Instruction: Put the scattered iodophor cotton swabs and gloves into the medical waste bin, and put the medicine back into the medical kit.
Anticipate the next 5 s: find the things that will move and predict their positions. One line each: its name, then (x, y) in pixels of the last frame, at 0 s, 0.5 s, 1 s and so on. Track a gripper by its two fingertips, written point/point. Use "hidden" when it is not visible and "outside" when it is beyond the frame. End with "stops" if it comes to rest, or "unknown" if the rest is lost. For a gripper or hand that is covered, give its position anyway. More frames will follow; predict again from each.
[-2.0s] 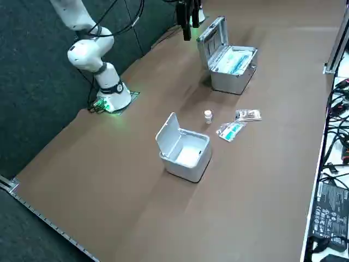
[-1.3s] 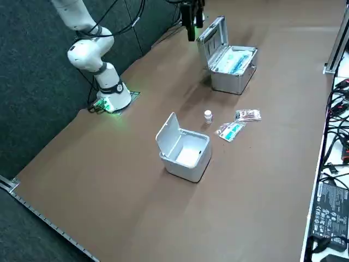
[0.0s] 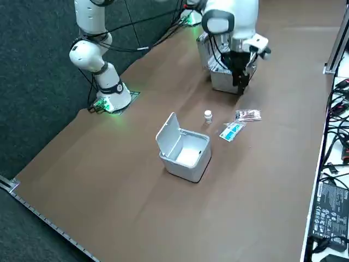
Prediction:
black robot gripper: (240, 94)/(236, 85) (242, 108)/(238, 99) (243, 114)/(238, 107) (242, 118)/(237, 110) (241, 119)/(236, 112) (240, 120)/(235, 113) (238, 120)/(234, 115) (235, 119)/(234, 116) (237, 115)/(236, 113) (239, 111)/(238, 109) (234, 110)/(233, 107)

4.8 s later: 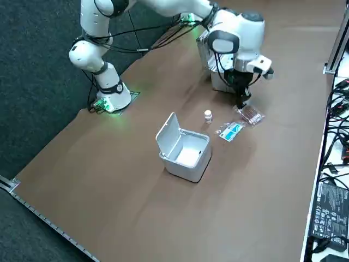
clear packet of iodophor cotton swabs: (249, 115) (231, 119) (213, 123) (194, 127) (193, 136) (192, 145) (191, 153) (191, 156) (190, 158) stops
black robot gripper: (240, 109)/(239, 106) (222, 111)/(222, 109) (205, 114)/(205, 112) (187, 117)/(188, 114) (194, 119)/(195, 115) (201, 121)/(203, 117) (209, 123)/(212, 117) (226, 121)/(225, 113) (242, 120)/(238, 108) (241, 124)/(237, 113) (238, 126)/(235, 117)

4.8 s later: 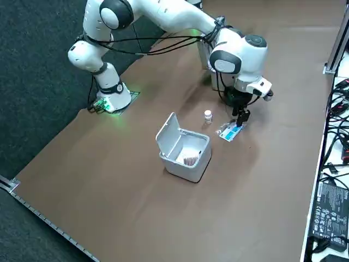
blue and white glove packet: (231, 131) (230, 131) (230, 131) (230, 131) (231, 124) (232, 118) (216, 122) (200, 126) (196, 134) (195, 142) (194, 150)
black robot gripper: (239, 126)/(235, 116) (238, 126)/(235, 118) (236, 125)/(234, 120) (235, 125)/(234, 123) (236, 117)/(235, 114) (237, 108)/(237, 106) (221, 112)/(221, 109) (204, 116)/(204, 113) (205, 114)/(206, 110) (210, 111)/(211, 105) (215, 109)/(217, 101)

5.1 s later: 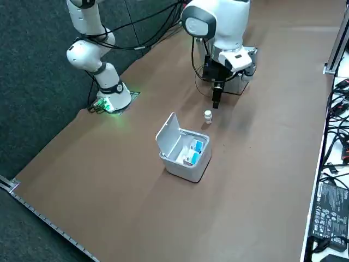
small white medicine bottle: (208, 117) (208, 117) (208, 117) (208, 117) (208, 117) (209, 117) (213, 110) (224, 88) (235, 67) (242, 54) (241, 56)
black robot gripper: (215, 108)/(218, 100) (213, 112)/(212, 105) (210, 116)/(207, 109) (208, 119)/(203, 113) (207, 120)/(203, 114) (208, 120)/(204, 114) (212, 112)/(208, 107) (223, 91)/(220, 85) (234, 69)/(232, 63) (241, 55)/(239, 49) (240, 58)/(238, 51)

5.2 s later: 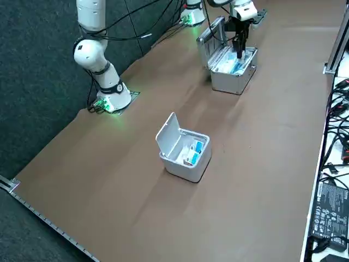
small white medicine bottle: (240, 57) (242, 59) (243, 61) (243, 64) (243, 66) hidden hidden hidden hidden hidden hidden
black robot gripper: (239, 58)/(238, 52) (241, 61)/(239, 54) (243, 63)/(240, 56) (243, 65)/(240, 59) (243, 68)/(240, 61) (240, 60)/(240, 52) (237, 52)/(240, 43) (234, 45)/(240, 34) (218, 37)/(226, 26) (200, 38)/(210, 26) (186, 39)/(196, 26)

